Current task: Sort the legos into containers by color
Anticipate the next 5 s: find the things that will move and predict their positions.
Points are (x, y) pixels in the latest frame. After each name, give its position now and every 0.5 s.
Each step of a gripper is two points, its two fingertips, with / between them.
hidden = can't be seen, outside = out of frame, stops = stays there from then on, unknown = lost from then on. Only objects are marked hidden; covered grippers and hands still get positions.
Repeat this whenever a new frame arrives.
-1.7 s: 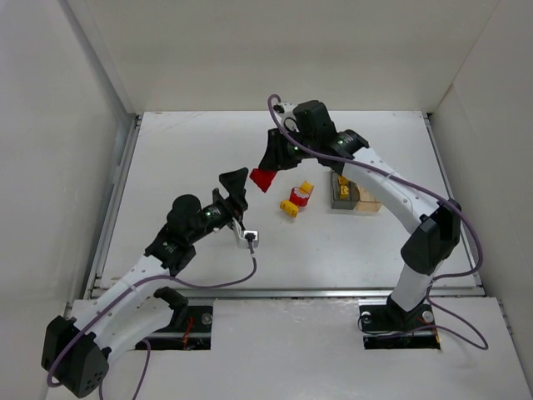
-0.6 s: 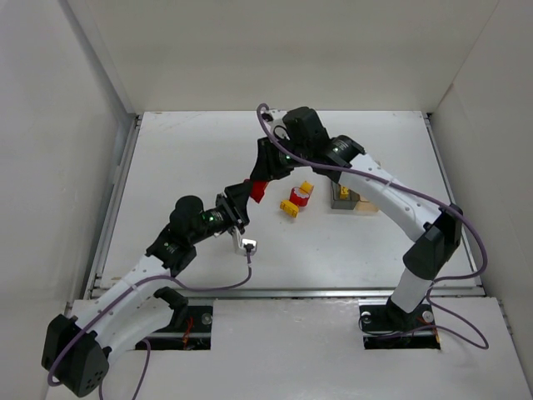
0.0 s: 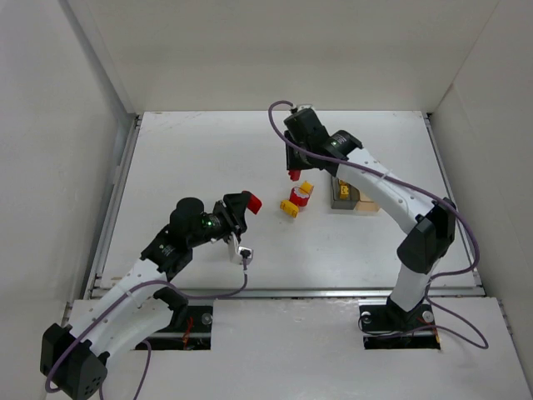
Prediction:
red rectangular lego brick: (294, 173) (359, 179) (367, 186) hidden hidden hidden hidden hidden (364, 184) stops
small red curved lego brick: (252, 202) (250, 200) (249, 199) (249, 190) (248, 180) (247, 175) (246, 173) (322, 167) (377, 173) (374, 189) (370, 195)
robot's left gripper: (250, 195)/(247, 201) (245, 191)/(245, 199) (245, 191)/(244, 200) (244, 187)/(245, 196) (245, 171)/(251, 181) (245, 169)/(251, 178) (243, 167)/(249, 176) (241, 161)/(258, 192) (241, 167)/(261, 196) (240, 170)/(259, 198) (241, 172)/(259, 200)
robot's right gripper: (290, 162)/(297, 161) (373, 166)/(381, 167) (362, 176)/(384, 179) (289, 166)/(308, 155) (247, 178)/(259, 170) (246, 171)/(253, 166) (247, 172)/(251, 169) (288, 158)/(294, 158) (374, 168)/(382, 170) (367, 187)/(386, 187) (322, 173)/(345, 169)

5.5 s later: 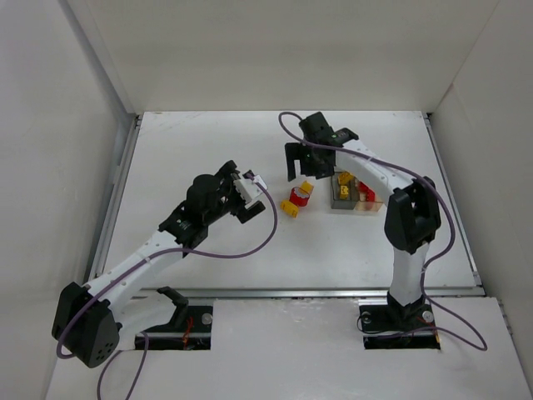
long yellow lego piece: (289, 208) (289, 208) (289, 208) (288, 208) (286, 205) (287, 170) (292, 147) (297, 152) (293, 158) (291, 163) (296, 152)
flat red lego piece: (297, 201) (297, 201) (297, 201) (296, 201) (292, 197) (292, 162) (297, 140) (302, 145) (298, 150) (297, 153) (300, 144)
round red lego with white flower print: (300, 196) (300, 196) (300, 196) (299, 196) (295, 192) (298, 156) (305, 132) (310, 137) (304, 141) (300, 145) (306, 136)
rounded yellow lego brick: (306, 188) (306, 188) (306, 188) hidden hidden hidden (314, 122) (318, 122) (309, 124) (301, 127) (311, 115)
robot's left gripper: (240, 172)/(259, 200) (239, 173)/(258, 201) (238, 174)/(258, 201) (238, 173)/(258, 200) (238, 174)/(258, 201) (250, 155)/(274, 178) (276, 138)/(291, 155) (286, 146)/(295, 156) (286, 147)/(291, 153) (287, 146)/(293, 154) (283, 147)/(294, 159)
robot's right gripper: (289, 180)/(314, 178) (291, 190)/(316, 199) (287, 184)/(310, 197) (286, 192)/(305, 200) (281, 193)/(298, 198) (270, 123)/(288, 127) (296, 120)/(316, 124) (295, 125)/(314, 128) (289, 124)/(309, 127) (282, 131)/(302, 134) (291, 120)/(312, 122)

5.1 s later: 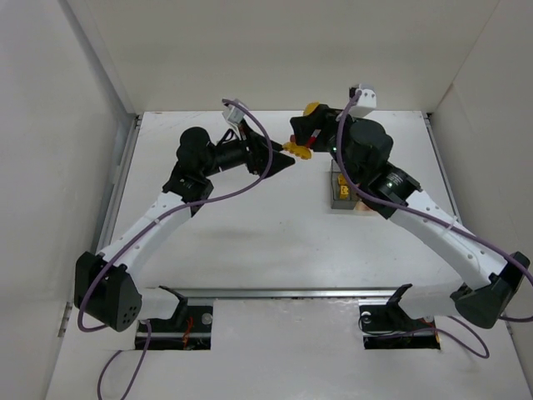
long yellow lego piece: (297, 150) (297, 149) (297, 135) (294, 133) (292, 133) (290, 135) (286, 148) (279, 158) (259, 164) (248, 168) (251, 169)
flat red lego piece: (301, 143) (301, 142) (301, 128) (299, 125) (297, 125) (295, 126) (292, 140) (286, 150) (263, 158) (252, 164) (256, 165)
round red lego with white flower print: (307, 134) (308, 133) (313, 119) (312, 118) (310, 119) (307, 120) (324, 120) hidden (286, 193) (286, 202) (285, 208)
rounded yellow lego brick: (313, 112) (315, 112) (326, 104) (324, 103) (322, 104) (320, 105) (337, 108) (336, 117) hidden hidden (283, 199)
robot's left gripper: (283, 146)/(294, 158) (286, 137)/(296, 150) (278, 124)/(291, 130) (284, 128)/(296, 134) (287, 125)/(296, 130) (289, 127)/(294, 131) (285, 141)/(291, 145) (280, 149)/(286, 154) (249, 155)/(257, 161) (243, 163)/(251, 169) (245, 162)/(253, 168)
robot's right gripper: (293, 117)/(314, 119) (292, 116)/(313, 117) (302, 103)/(322, 107) (302, 100)/(321, 106) (298, 102)/(316, 107) (296, 103)/(314, 109) (313, 105)/(333, 113) (320, 115)/(342, 121) (272, 179)/(289, 176) (274, 203)/(290, 201) (272, 202)/(295, 199)

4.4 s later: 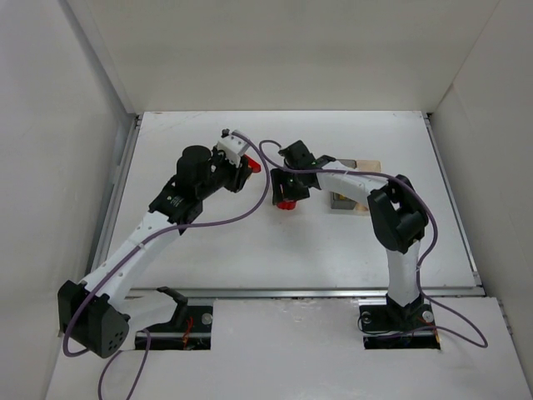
long yellow lego piece: (247, 168) (251, 169) (258, 171) (263, 173) (262, 172) (260, 175) (260, 177) (260, 177) (263, 172) (280, 163) (285, 163)
flat red lego piece: (252, 164) (255, 165) (264, 169) (271, 172) (270, 170) (312, 162) (358, 174) (365, 180) stops
robot's left gripper: (243, 163)/(251, 169) (245, 162)/(253, 168) (259, 168)/(265, 177) (266, 170)/(269, 180) (264, 166)/(268, 177) (262, 170)/(266, 180) (262, 173)/(266, 183) (261, 173)/(266, 182) (265, 169)/(270, 178) (283, 155)/(286, 164) (290, 160)/(292, 168)
robot's right gripper: (274, 203)/(290, 200) (271, 203)/(295, 200) (293, 152)/(312, 146) (264, 176)/(274, 169) (264, 170)/(267, 168) (311, 157)/(315, 159) (362, 164)/(372, 166) (363, 181)/(386, 181) (330, 150)/(350, 147) (295, 171)/(303, 155) (288, 176)/(293, 161)

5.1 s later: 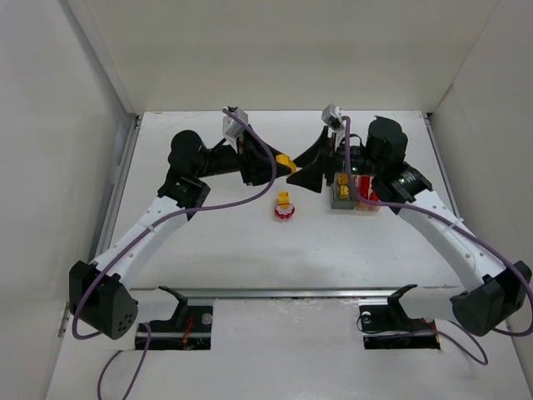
long yellow lego piece: (286, 163) (284, 158) (329, 153) (341, 181) (338, 190) stops
round red lego with white flower print: (285, 211) (285, 211) (285, 211) (285, 211) (285, 211) (285, 211) (285, 210) (291, 173) (279, 158) stops
rounded yellow lego brick: (283, 199) (283, 199) (283, 199) (283, 199) (283, 199) (283, 199) (283, 198) (290, 159) (282, 145) stops
robot's left gripper: (290, 160)/(292, 168) (288, 153)/(291, 166) (265, 139)/(286, 161) (238, 151)/(265, 170) (233, 157)/(261, 174) (209, 163)/(241, 172) (209, 166)/(240, 175) (230, 163)/(258, 180) (260, 143)/(283, 170) (268, 149)/(286, 169) (273, 150)/(281, 158)
robot's right gripper: (286, 178)/(290, 163) (283, 174)/(285, 165) (327, 152)/(337, 151) (338, 187)/(352, 188) (309, 178)/(334, 175) (272, 194)/(295, 190) (276, 198)/(285, 197) (287, 146)/(297, 146) (280, 136)/(290, 138) stops

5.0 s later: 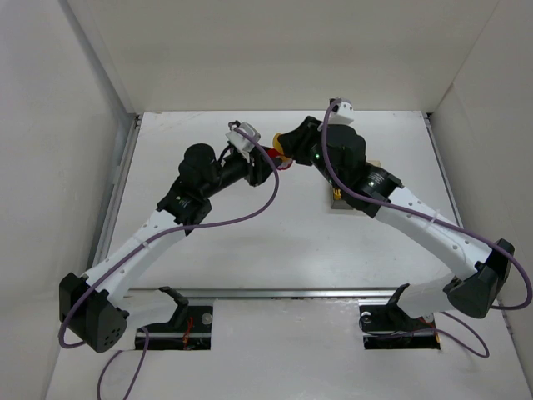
round red lego with white flower print: (278, 158) (278, 171) (269, 190) (269, 190) (270, 185) (288, 191) (293, 187) (295, 180) hidden (366, 175) (366, 176)
rounded yellow lego brick: (282, 144) (297, 151) (346, 176) (342, 183) (341, 184) hidden hidden hidden (341, 182) stops
robot's left gripper: (273, 151)/(281, 158) (272, 165)/(279, 172) (265, 182)/(272, 189) (264, 182)/(271, 188) (266, 179)/(273, 186) (292, 182)/(293, 192) (297, 183)/(297, 193) (295, 174)/(296, 187) (259, 153)/(282, 174) (238, 161)/(265, 179) (235, 162)/(262, 179)
robot's right gripper: (280, 135)/(290, 138) (304, 132)/(313, 135) (343, 158)/(352, 161) (335, 176)/(351, 180) (306, 167)/(329, 164) (297, 199)/(308, 179) (293, 207)/(299, 188) (290, 198)/(294, 189) (347, 166)/(357, 166) (362, 183)/(381, 184) (373, 150)/(404, 155)

